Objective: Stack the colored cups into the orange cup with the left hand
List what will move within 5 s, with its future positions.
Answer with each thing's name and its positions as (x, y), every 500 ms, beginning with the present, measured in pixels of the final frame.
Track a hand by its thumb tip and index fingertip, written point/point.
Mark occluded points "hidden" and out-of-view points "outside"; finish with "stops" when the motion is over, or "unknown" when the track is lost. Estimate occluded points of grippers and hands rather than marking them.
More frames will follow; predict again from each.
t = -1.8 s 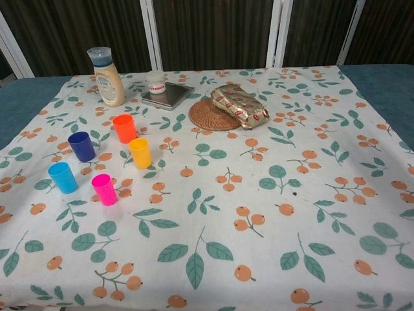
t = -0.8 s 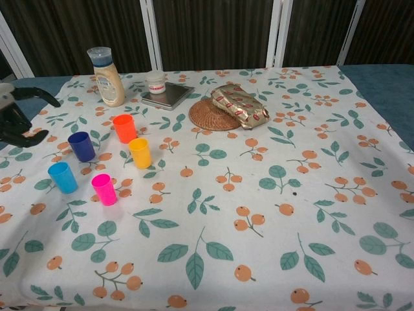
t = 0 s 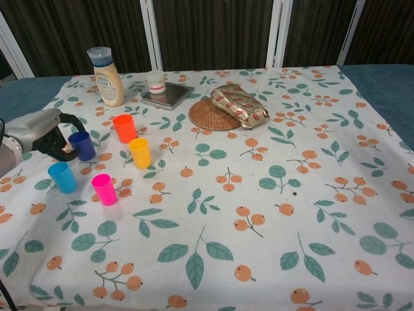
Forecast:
dark blue cup: (82, 146) (93, 98) (116, 111) (124, 125) (126, 128) stops
yellow cup: (140, 153) (140, 153) (140, 153) (140, 153) (140, 153) (137, 154) (131, 141) (122, 108) (119, 103) (121, 119) (122, 128)
five-fingered robot hand: (76, 152)/(85, 133) (89, 105)/(92, 84) (113, 118)/(116, 98) (128, 124)/(132, 85) (133, 151)/(142, 117) (134, 162)/(143, 138) (133, 145)/(139, 127) (127, 109)/(131, 93) (124, 105)/(128, 89) (126, 117)/(129, 91) (113, 126)/(116, 81)

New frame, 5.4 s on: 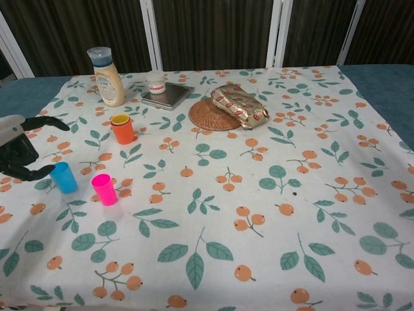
light blue cup: (63, 178) (64, 176) (68, 172) (89, 121) (109, 98) (122, 113) (122, 122) (122, 126) stops
pink cup: (104, 189) (104, 189) (104, 189) (104, 189) (104, 189) (104, 189) (104, 189) (104, 189) (104, 189) (104, 188) (110, 155)
five-fingered robot hand: (54, 167)/(68, 129) (55, 180)/(66, 153) (62, 180)/(69, 158) (85, 129)/(88, 106) (106, 105)/(107, 83) (119, 119)/(121, 99) (119, 126)/(125, 90) (108, 159)/(121, 109) (97, 201)/(114, 163) (102, 197)/(113, 178) (112, 163)/(119, 149)

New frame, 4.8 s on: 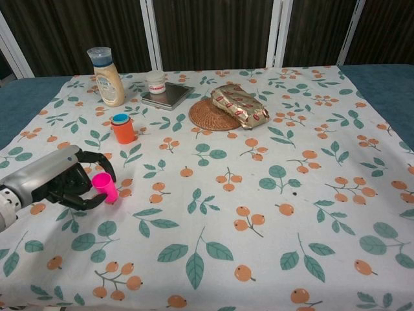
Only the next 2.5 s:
pink cup: (105, 187) (118, 108) (122, 103) (120, 113) (123, 125) (123, 125)
five-fingered robot hand: (106, 195)/(115, 181) (121, 115)/(125, 101) (124, 109)/(126, 94) (123, 119)/(124, 102) (114, 110)/(113, 65) outside

